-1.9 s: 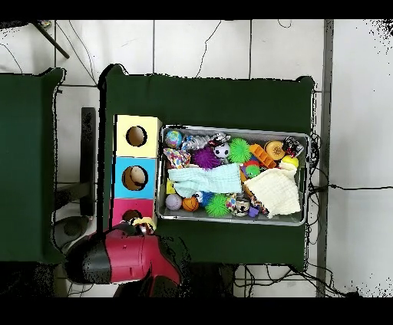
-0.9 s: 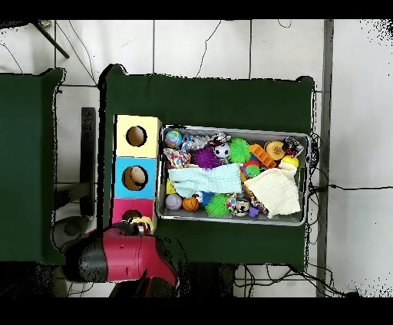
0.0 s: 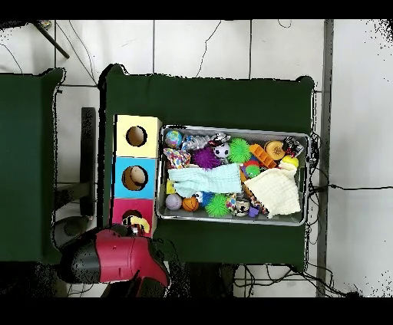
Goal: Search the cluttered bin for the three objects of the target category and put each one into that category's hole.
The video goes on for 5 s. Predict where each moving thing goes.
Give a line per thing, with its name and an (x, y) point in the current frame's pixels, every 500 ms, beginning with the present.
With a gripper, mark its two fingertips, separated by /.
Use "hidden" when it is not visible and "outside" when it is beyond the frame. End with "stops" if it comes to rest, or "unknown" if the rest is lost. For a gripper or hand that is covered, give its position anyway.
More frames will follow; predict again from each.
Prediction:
small yellow toy: (139, 223) (139, 223) (138, 223) (137, 223) (137, 221) (136, 219) (133, 218) (132, 218) (132, 218) (132, 218) hidden
gripper: (137, 224)/(137, 224) (137, 224)/(137, 224) (135, 224)/(135, 224) (133, 224)/(133, 224) (127, 222)/(139, 221) (127, 218)/(139, 217) (128, 218)/(140, 216) (128, 222)/(140, 221) (129, 219)/(142, 219) (139, 213)/(152, 214) (149, 205)/(162, 206)

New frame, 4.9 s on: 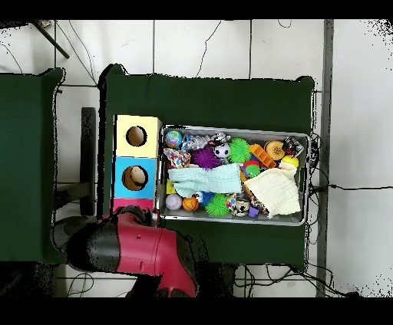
gripper: (147, 207)/(161, 208) (156, 197)/(170, 198) (164, 185)/(178, 188) (167, 180)/(181, 182) (171, 171)/(185, 174) (172, 161)/(186, 163) (177, 150)/(191, 153) (188, 146)/(202, 149) (201, 149)/(214, 151) (205, 151)/(218, 154) (204, 151)/(218, 153)

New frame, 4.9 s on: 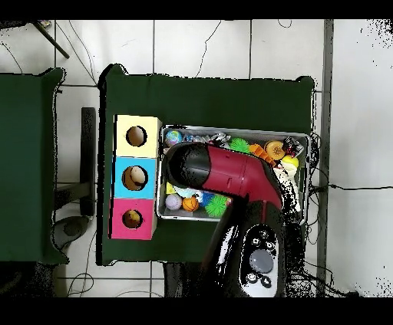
gripper: (205, 152)/(218, 154) (200, 148)/(213, 149) (197, 148)/(209, 149) (198, 151)/(211, 152) (205, 152)/(217, 153) (207, 155)/(219, 155) (207, 159)/(218, 160) (206, 160)/(218, 161) (206, 160)/(217, 160) (206, 160)/(217, 160) (204, 167)/(216, 167)

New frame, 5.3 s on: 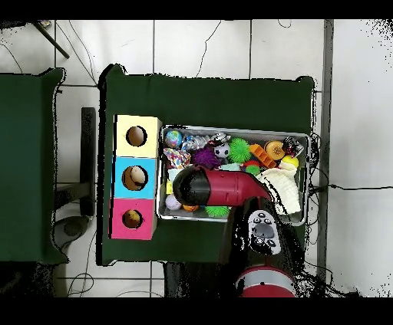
gripper: (201, 171)/(213, 171) (199, 176)/(211, 175) (200, 178)/(212, 177) (200, 179)/(212, 178) (200, 178)/(211, 177) (199, 178)/(211, 177) (205, 177)/(205, 177) stops

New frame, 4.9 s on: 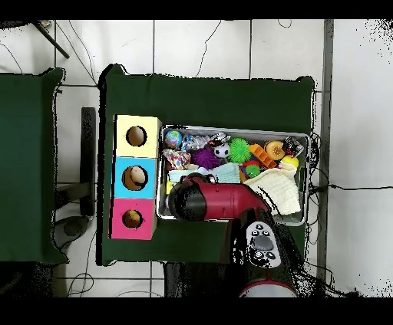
light blue cloth: (205, 180) (206, 180) (208, 180) (211, 182) (217, 183) (223, 184) (228, 183) (242, 177) (257, 172) (272, 169) (277, 167)
gripper: (203, 176)/(203, 176) (206, 178)/(206, 178) (210, 180)/(210, 180) (219, 179)/(219, 179) (232, 180)/(232, 180) (240, 181)/(240, 181) (248, 180)/(248, 180) (263, 175)/(263, 175) (281, 170)/(281, 170) (297, 166)/(297, 166) (301, 164)/(301, 164)

